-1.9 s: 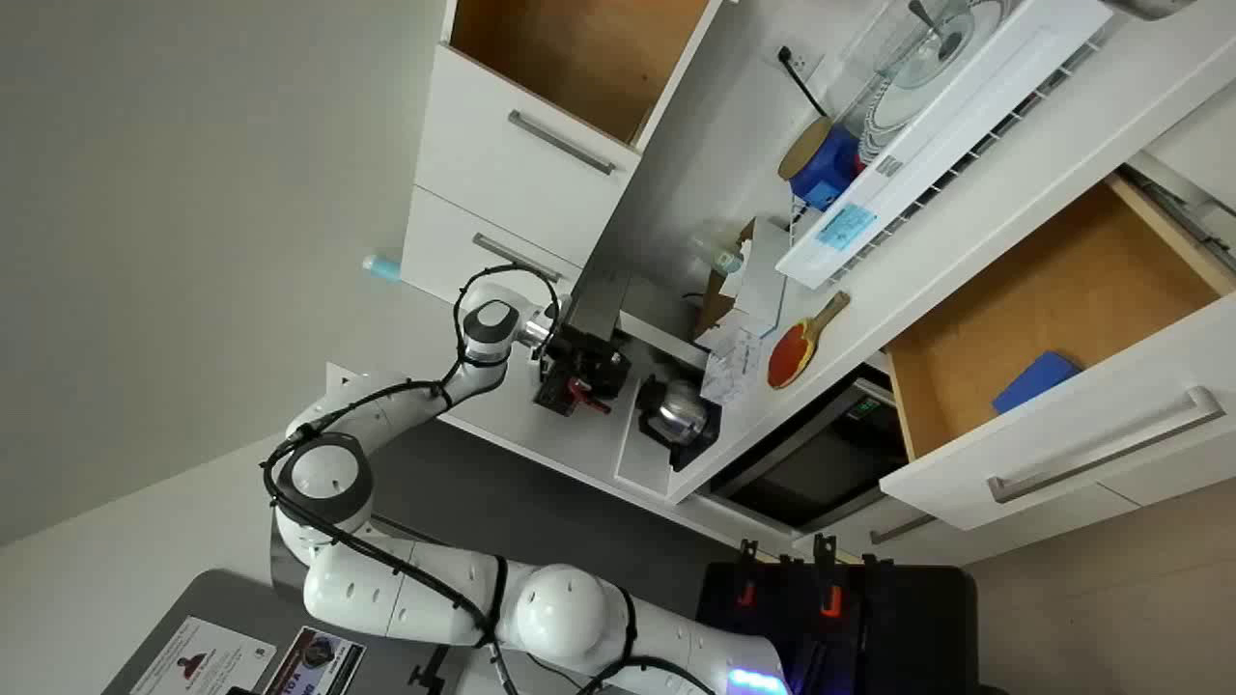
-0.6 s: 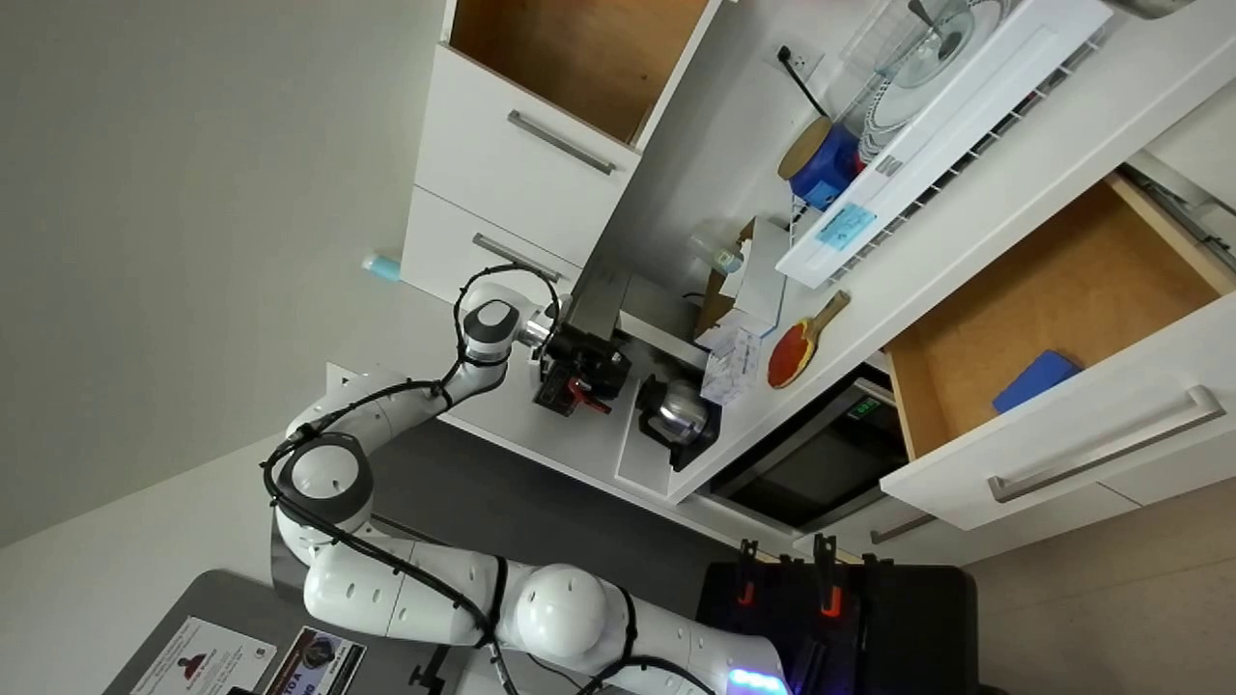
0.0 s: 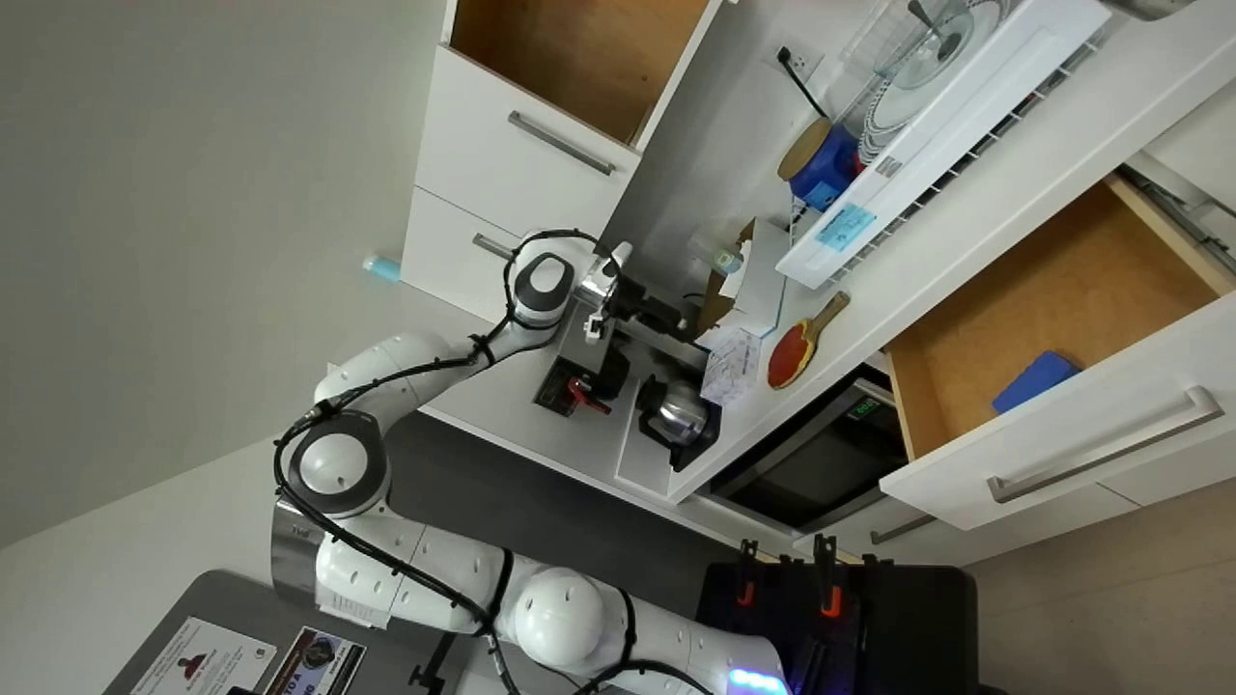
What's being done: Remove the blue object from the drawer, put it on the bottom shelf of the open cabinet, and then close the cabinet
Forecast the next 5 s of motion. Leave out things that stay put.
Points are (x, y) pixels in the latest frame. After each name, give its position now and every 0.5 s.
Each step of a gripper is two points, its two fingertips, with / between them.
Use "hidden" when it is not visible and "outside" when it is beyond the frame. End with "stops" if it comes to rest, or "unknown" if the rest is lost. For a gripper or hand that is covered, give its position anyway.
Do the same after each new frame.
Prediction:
gripper: (696, 334)/(686, 339) (792, 354)/(782, 341) (803, 360)/(794, 346) (834, 357)/(828, 330) (894, 365)/(880, 331) (932, 398)/(918, 359) (932, 398)/(919, 359) (938, 401)/(924, 362) (970, 404)/(947, 366) (1012, 405)/(981, 366) (1044, 406)/(1010, 368)

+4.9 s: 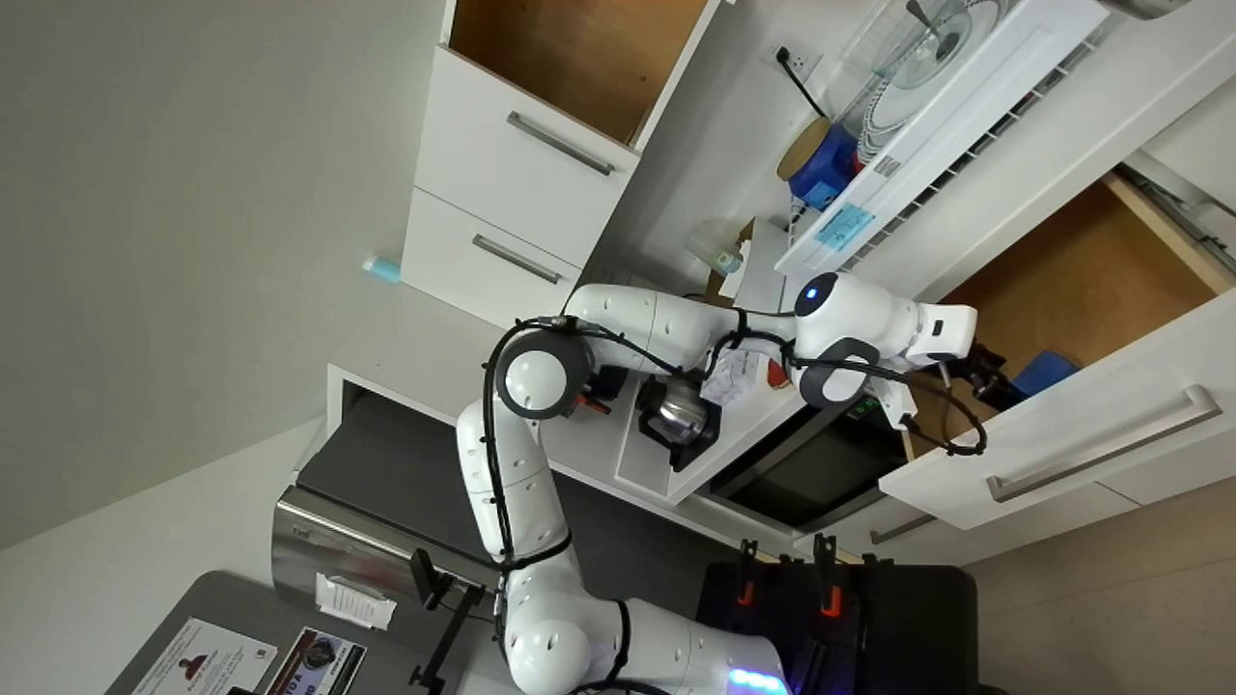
blue rectangular block: (1035, 384) (1037, 380) (1036, 373) (955, 330) (855, 288) (752, 253) (733, 250) (687, 202) (652, 141) (633, 107) (631, 105)
gripper: (1038, 406)/(1004, 367) (1060, 399)/(1035, 373) (1059, 386)/(1039, 361) (987, 339)/(969, 316) (871, 292)/(855, 277) (762, 253)/(747, 244) (752, 256)/(737, 247) (698, 198)/(680, 197) (655, 131)/(637, 136) (649, 102)/(630, 107) (647, 100)/(628, 105)

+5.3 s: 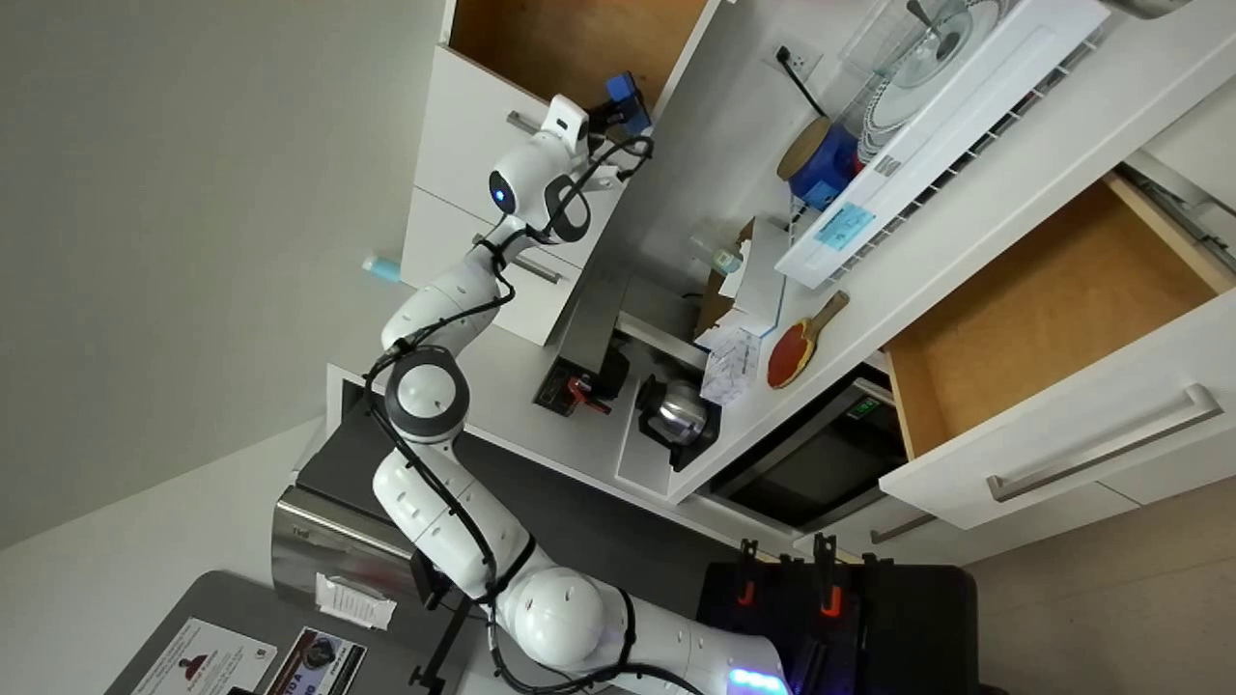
blue rectangular block: (630, 104) (638, 97) (647, 89) stops
gripper: (640, 95)/(621, 101) (631, 78)/(612, 85) (642, 71)/(611, 81) (634, 32)/(603, 46) (611, 14)/(586, 31) (628, 48)/(608, 65) (655, 35)/(635, 47) (654, 38)/(634, 49) outside outside outside

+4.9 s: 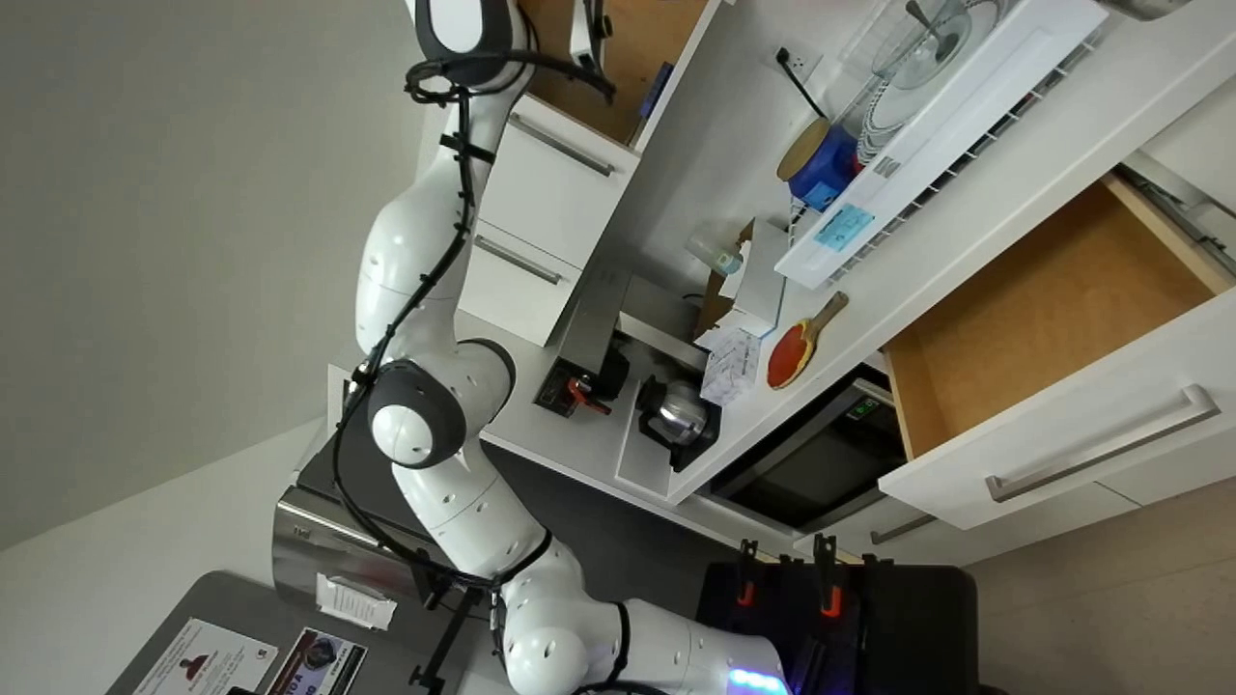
white cabinet door: hidden hidden hidden hidden hidden (622, 10) (594, 27) (576, 42) stops
gripper: outside outside outside outside outside (658, 18)/(658, 18) (617, 94)/(616, 94) (600, 116)/(599, 116) (596, 131)/(596, 131) (597, 131)/(597, 131) (619, 117)/(619, 117)

